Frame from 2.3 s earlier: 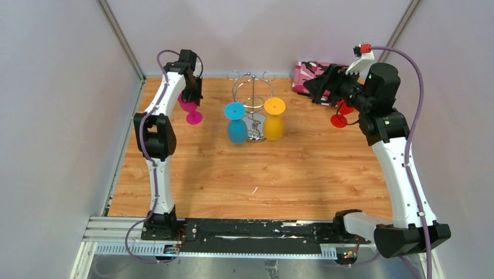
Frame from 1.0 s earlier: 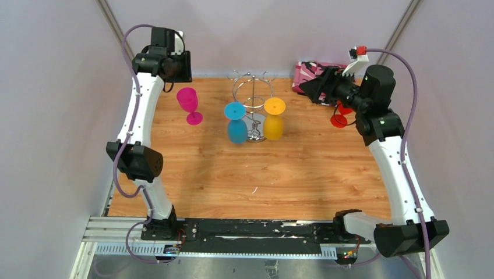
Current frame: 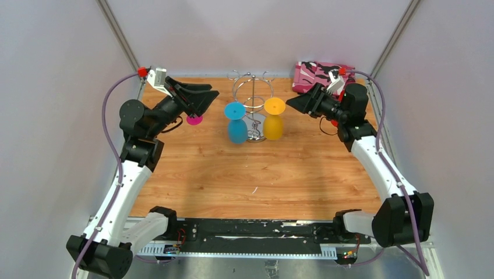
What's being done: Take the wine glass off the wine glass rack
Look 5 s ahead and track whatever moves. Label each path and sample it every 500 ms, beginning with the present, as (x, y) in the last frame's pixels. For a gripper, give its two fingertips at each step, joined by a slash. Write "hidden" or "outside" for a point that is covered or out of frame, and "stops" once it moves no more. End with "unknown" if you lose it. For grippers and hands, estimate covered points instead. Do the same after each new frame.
yellow wine glass: (274, 120) (274, 120) (273, 120) (272, 118) (271, 119) (274, 121) (273, 119) (275, 118) (277, 121) (291, 117) (311, 87)
robot's left gripper: (210, 85)/(218, 90) (211, 84)/(218, 89) (210, 84)/(218, 89) (211, 85)/(218, 89) (212, 86)/(218, 90) (213, 86)/(219, 90) (213, 87)/(219, 90) (214, 88)/(219, 90) (215, 88)/(220, 91) (215, 87)/(222, 91) (211, 75)/(221, 74)
robot's right gripper: (287, 101)/(294, 104) (283, 103)/(289, 106) (278, 105)/(282, 107) (278, 105)/(278, 105) (277, 106)/(277, 107) (277, 106)/(278, 109) (278, 111)/(278, 111) (280, 111)/(280, 111) (282, 113)/(282, 113) (292, 115)/(292, 115) (317, 90)/(317, 90)

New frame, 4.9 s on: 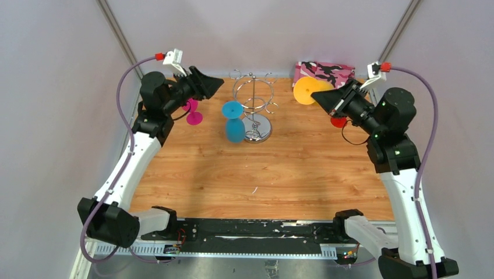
yellow wine glass: (312, 90) (307, 74) (292, 59) (279, 51) (276, 53) (260, 63) (244, 73) (233, 80) (223, 85) (220, 86) (199, 72)
robot's left gripper: (213, 79)/(223, 80) (223, 71)/(231, 71) (241, 66)/(240, 70) (242, 69)/(238, 77) (241, 69)/(237, 78) (241, 65)/(237, 75) (231, 70)/(227, 84) (224, 85)/(222, 92) (219, 94)/(218, 97) (219, 94)/(218, 97) (205, 87)/(206, 89)
robot's right gripper: (313, 93)/(313, 93) (309, 79)/(309, 79) (300, 63)/(300, 63) (299, 56)/(299, 56) (304, 61)/(304, 61) (283, 73)/(283, 73) (277, 78)/(277, 78) (267, 81)/(267, 81) (261, 81)/(261, 81) (260, 81)/(259, 81) (260, 81)/(247, 83)

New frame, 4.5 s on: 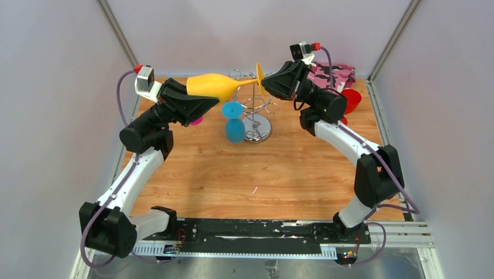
yellow wine glass: (220, 86) (197, 71) (156, 55) hidden (158, 85) (148, 104) (155, 115) stops
robot's left gripper: (219, 95)/(218, 97) (203, 84)/(203, 86) (151, 55)/(154, 55) (143, 60)/(146, 59) (162, 82)/(165, 81) (152, 102)/(154, 101) (160, 113)/(162, 112) (162, 117)/(164, 116) (162, 117)/(164, 116) (157, 112)/(163, 109) (146, 102)/(156, 97)
robot's right gripper: (260, 81)/(258, 81) (260, 81)/(247, 83) (267, 83)/(256, 86) (296, 78)/(284, 79) (299, 79)/(289, 79) (298, 79)/(288, 80) stops

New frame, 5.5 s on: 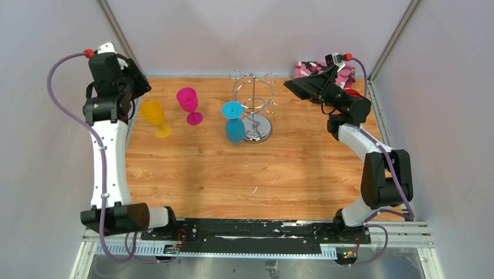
robot's left gripper: (135, 87)/(147, 81) (187, 84)/(194, 80) (204, 98)/(208, 93) (213, 113)/(219, 108) (218, 116)/(224, 111) (222, 110)/(228, 106) (226, 109)/(228, 107) stops

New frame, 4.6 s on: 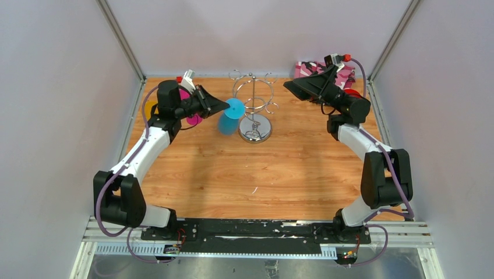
blue wine glass: (231, 117) (231, 119) (222, 120) (207, 122) (186, 109) (195, 86) (244, 59) (254, 61) (264, 63) (271, 67) (272, 67)
robot's left gripper: (229, 105)/(229, 105) (229, 108)/(229, 108) (221, 108)/(221, 107) (206, 110)/(207, 110) (185, 104)/(186, 103) (194, 81)/(195, 81) (244, 54)/(244, 54) (254, 38)/(254, 38) (253, 60)/(252, 60) (244, 78)/(244, 79) (245, 79)/(244, 79)
robot's right gripper: (294, 79)/(285, 83) (293, 79)/(284, 83) (293, 79)/(284, 83) (293, 79)/(284, 83) (293, 79)/(284, 83) (292, 79)/(284, 84) (298, 75)/(299, 78) (308, 82)/(319, 85) (324, 77)/(334, 79) (329, 52)/(324, 54) (301, 54)/(292, 49)

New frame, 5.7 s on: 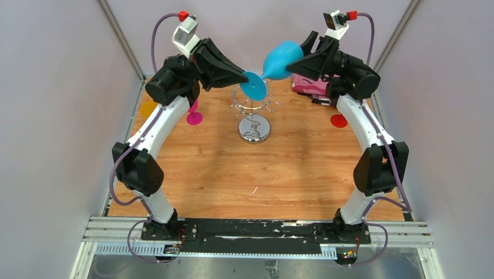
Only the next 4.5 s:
blue wine glass: (275, 67) (279, 68) (281, 68) (281, 68) (282, 69) (291, 75) (304, 81) (318, 79) (322, 81) (318, 90)
robot's left gripper: (248, 76)/(248, 77) (249, 69)/(248, 70) (243, 65)/(243, 66) (244, 60)/(241, 67) (240, 56)/(235, 66) (237, 47)/(237, 47) (216, 24)/(217, 24) (200, 71)/(201, 71) (189, 90)/(189, 90) (194, 94)/(195, 94)
robot's right gripper: (286, 66)/(279, 60) (289, 73)/(282, 66) (285, 72)/(284, 71) (284, 73)/(284, 73) (283, 74)/(283, 74) (285, 82)/(285, 82) (301, 91)/(301, 91) (314, 84)/(314, 84) (319, 80)/(319, 80) (312, 88)/(312, 88)

